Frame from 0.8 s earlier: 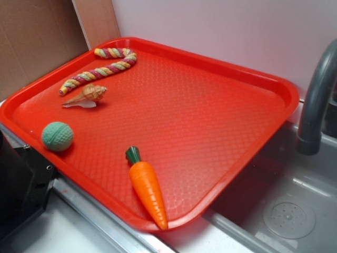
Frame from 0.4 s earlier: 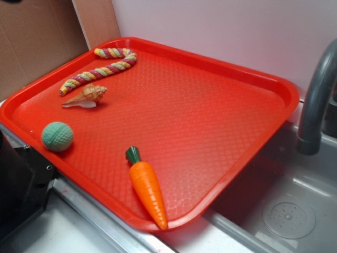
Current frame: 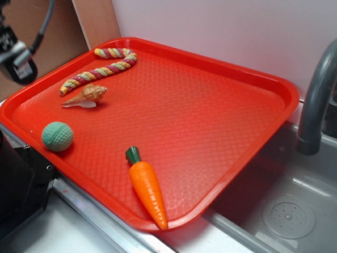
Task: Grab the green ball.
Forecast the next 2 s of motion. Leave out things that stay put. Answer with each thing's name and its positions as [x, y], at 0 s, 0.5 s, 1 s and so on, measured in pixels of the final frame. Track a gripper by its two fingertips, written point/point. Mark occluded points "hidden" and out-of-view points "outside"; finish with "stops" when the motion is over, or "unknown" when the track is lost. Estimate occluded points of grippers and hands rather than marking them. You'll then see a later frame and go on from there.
green ball: [57, 137] [57, 137] [57, 137] [50, 121] [45, 111]
robot's right gripper: [14, 66]/[36, 75] [46, 100]/[69, 111] [62, 133]/[83, 147] [75, 143]/[90, 154] [53, 88]/[64, 95]

